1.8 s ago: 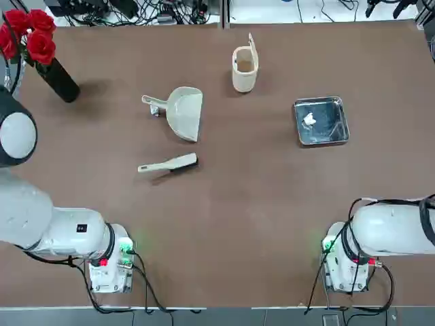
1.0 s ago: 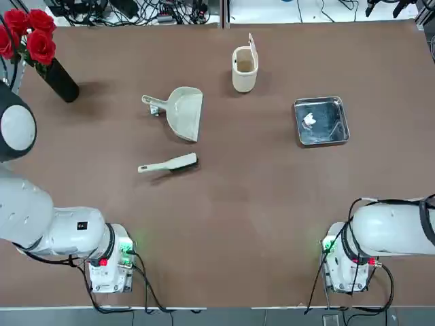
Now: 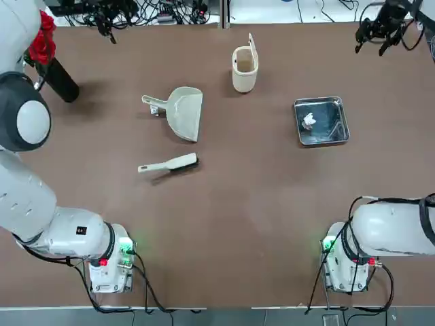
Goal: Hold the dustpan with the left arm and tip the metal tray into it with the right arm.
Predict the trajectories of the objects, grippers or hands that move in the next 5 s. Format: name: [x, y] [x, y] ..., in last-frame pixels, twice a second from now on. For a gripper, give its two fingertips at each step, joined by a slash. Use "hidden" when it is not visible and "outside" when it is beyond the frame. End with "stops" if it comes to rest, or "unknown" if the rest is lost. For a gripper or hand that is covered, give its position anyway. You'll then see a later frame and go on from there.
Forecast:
pale green dustpan: [181, 112] [181, 112] [181, 112] [181, 112] [181, 112] [181, 113] [180, 113] [180, 114] [194, 111] [208, 107] [220, 105]
metal tray: [322, 121] [322, 121] [322, 121] [322, 121] [322, 121] [321, 120] [321, 119] [321, 117] [318, 102] [315, 86] [310, 74]
crumpled white paper: [309, 120] [309, 120] [309, 120] [309, 120] [309, 120] [309, 119] [308, 118] [307, 117] [302, 102] [297, 87] [289, 76]
left gripper: [115, 43]/[107, 35] [137, 62]/[130, 54] [147, 76]/[141, 70] [153, 90]/[148, 85] [154, 108]/[151, 101] [154, 108]/[151, 101] [153, 109]/[151, 102] [152, 109]/[151, 103] [165, 107]/[164, 101] [178, 105]/[177, 99] [190, 105]/[189, 98]
right gripper: [356, 53]/[380, 56] [358, 77]/[377, 80] [347, 103]/[363, 105] [342, 107]/[353, 111] [339, 109]/[347, 114] [340, 105]/[346, 110] [340, 102]/[345, 106] [341, 99]/[344, 103] [341, 83]/[344, 87] [341, 68]/[343, 71] [337, 55]/[340, 59]

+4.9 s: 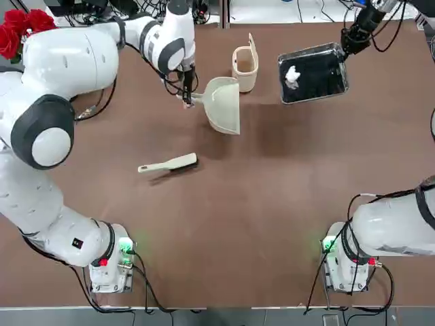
pale green dustpan: [219, 105] [227, 106] [235, 108] [240, 109] [240, 108] [240, 107] [241, 107] [239, 108] [234, 105] [226, 98] [217, 95]
metal tray: [313, 73] [298, 78] [282, 82] [273, 83] [272, 77] [271, 72] [271, 68] [273, 67] [276, 64] [287, 51] [311, 47]
crumpled white paper: [292, 75] [277, 84] [261, 92] [252, 98] [254, 98] [257, 99] [250, 103] [244, 105] [240, 103] [232, 95] [224, 92]
left gripper: [188, 104]/[188, 97] [196, 107]/[196, 100] [204, 110]/[204, 103] [209, 112]/[209, 105] [209, 112]/[209, 104] [209, 111]/[209, 103] [209, 111]/[209, 103] [208, 111]/[208, 104] [203, 107]/[203, 100] [194, 99]/[194, 91] [186, 94]/[186, 86]
right gripper: [341, 55]/[343, 59] [321, 55]/[325, 58] [302, 54]/[306, 58] [288, 51]/[292, 55] [282, 45]/[286, 49] [279, 41]/[283, 44] [279, 40]/[284, 43] [282, 39]/[286, 42] [288, 31]/[292, 34] [306, 15]/[310, 18] [339, 17]/[343, 21]

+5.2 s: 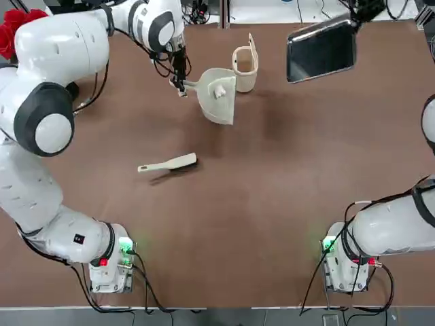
pale green dustpan: [213, 94] [205, 73] [202, 52] [204, 35] [217, 34] [219, 18] [219, 11] [224, 14] [227, 16] [229, 17] [232, 20]
metal tray: [322, 50] [332, 82] [326, 103] [323, 117] [320, 121] stops
crumpled white paper: [220, 91] [211, 69] [208, 49] [210, 32] [223, 32] [225, 24] [225, 35] [229, 40] [230, 41] [232, 42] [233, 44]
left gripper: [181, 92]/[181, 84] [173, 73]/[172, 66] [169, 53]/[169, 45] [170, 36]/[172, 28] [185, 32]/[188, 24] [187, 18]/[192, 10] [194, 10]/[198, 3] [201, 10]/[205, 3] [204, 9]/[208, 3] [207, 9]/[211, 2] [210, 8]/[214, 2]
right gripper: [353, 22]/[356, 27] [359, 64]/[362, 68] [350, 87]/[353, 91] [344, 104]/[347, 108] [340, 109]/[345, 113] [341, 98]/[353, 103] [361, 60]/[381, 63] [368, 34]/[392, 32] [371, 29]/[397, 27] [375, 24]/[401, 22] [376, 21]/[404, 19]

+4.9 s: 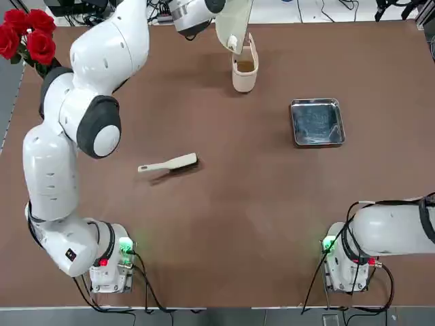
crumpled white paper: [232, 43] [234, 48] [233, 51] [232, 52] [233, 50] [234, 48] [233, 49] [233, 51] [231, 50] hidden hidden
right gripper: [377, 21]/[404, 19] [376, 21]/[403, 19] [375, 21]/[402, 19] [375, 21]/[401, 20] [373, 17]/[400, 16] [373, 14]/[399, 12] stops

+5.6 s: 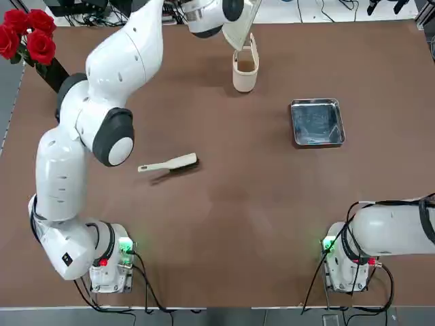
pale green dustpan: [238, 16] [220, 11] [199, 36] [179, 82] [179, 90] [179, 98] [181, 107] stops
left gripper: [219, 6]/[223, 1] outside [170, 27]/[172, 20] [147, 78]/[147, 70] [149, 89]/[148, 81] [151, 100]/[150, 92] [154, 109]/[152, 102] [155, 109]/[151, 101] [152, 89]/[146, 84] [133, 55]/[125, 48] [105, 33]/[96, 25]
right gripper: [369, 15]/[396, 14] [369, 15]/[396, 14] [369, 15]/[396, 14] [369, 15]/[396, 13] [368, 14]/[396, 13] [368, 14]/[395, 12] [367, 13]/[394, 12] [367, 13]/[394, 12] [375, 15]/[402, 14] [379, 15]/[406, 15] [380, 14]/[408, 16]

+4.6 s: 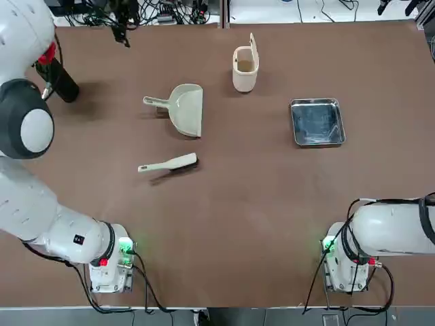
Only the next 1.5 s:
left gripper: [128, 47]/[120, 40] [99, 29]/[90, 21] outside outside

